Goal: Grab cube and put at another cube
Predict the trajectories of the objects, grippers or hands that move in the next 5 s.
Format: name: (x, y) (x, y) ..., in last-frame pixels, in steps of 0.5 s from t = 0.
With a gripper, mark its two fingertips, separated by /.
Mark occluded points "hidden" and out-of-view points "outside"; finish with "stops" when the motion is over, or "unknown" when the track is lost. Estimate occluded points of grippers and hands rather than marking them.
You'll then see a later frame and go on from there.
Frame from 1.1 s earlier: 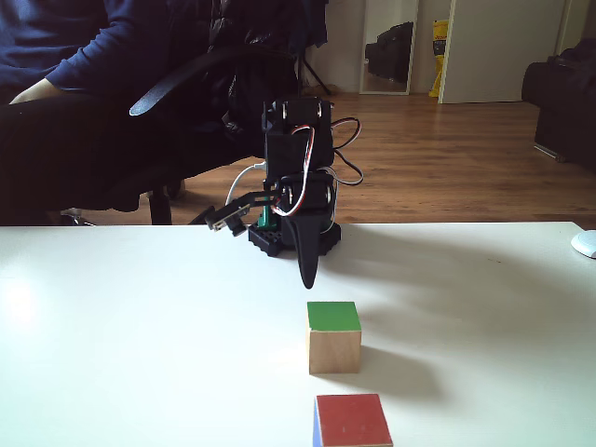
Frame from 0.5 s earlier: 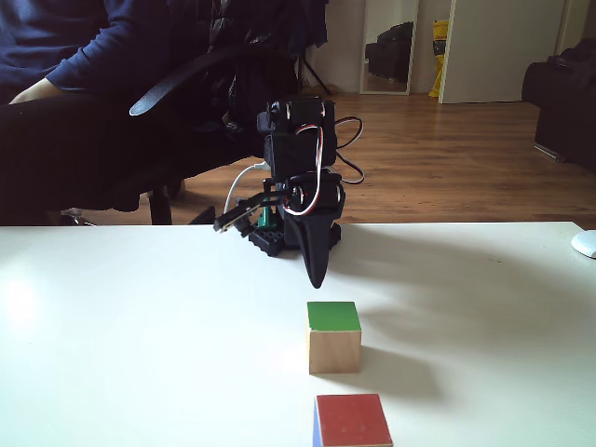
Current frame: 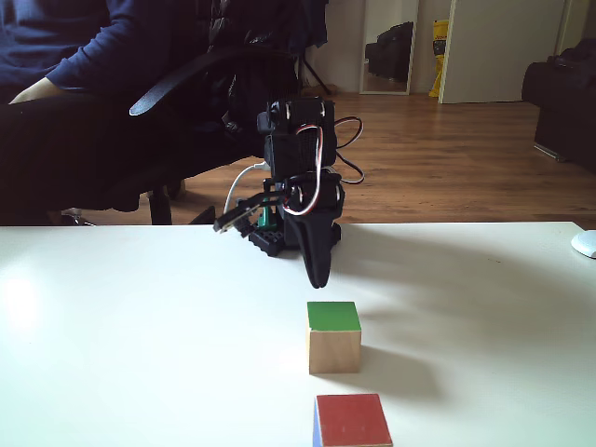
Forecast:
wooden cube with green top: (333, 337) (333, 337) (333, 337) (333, 337) (333, 336) (334, 335) (336, 329) (339, 321) (342, 313) (357, 350) (366, 366)
gripper: (320, 289)/(323, 288) (331, 243)/(340, 240) (327, 253)/(331, 286) (324, 292)/(324, 337) (328, 319)/(327, 369) (334, 328)/(334, 357) (349, 298)/(350, 317) (375, 279)/(375, 296) (351, 308)/(340, 331) (366, 341)/(358, 370) (375, 355)/(368, 385)

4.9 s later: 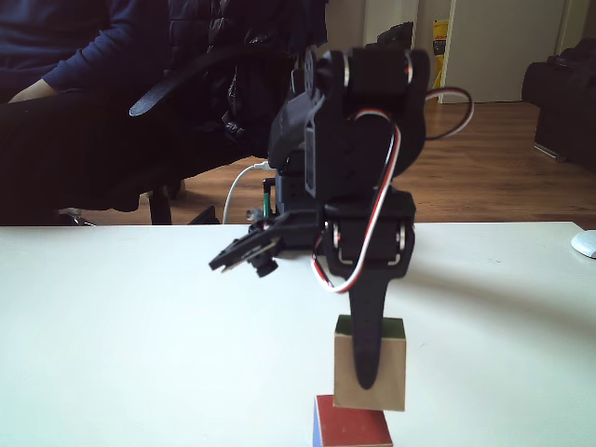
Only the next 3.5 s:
wooden cube with green top: (370, 363) (352, 375) (351, 379) (347, 387) stops
gripper: (375, 352)/(367, 382) (360, 364)/(350, 395) (359, 368)/(349, 399) (359, 367)/(345, 408) (364, 323)/(343, 373) (344, 153)/(342, 112) (316, 237)/(316, 236) (307, 283)/(307, 283)

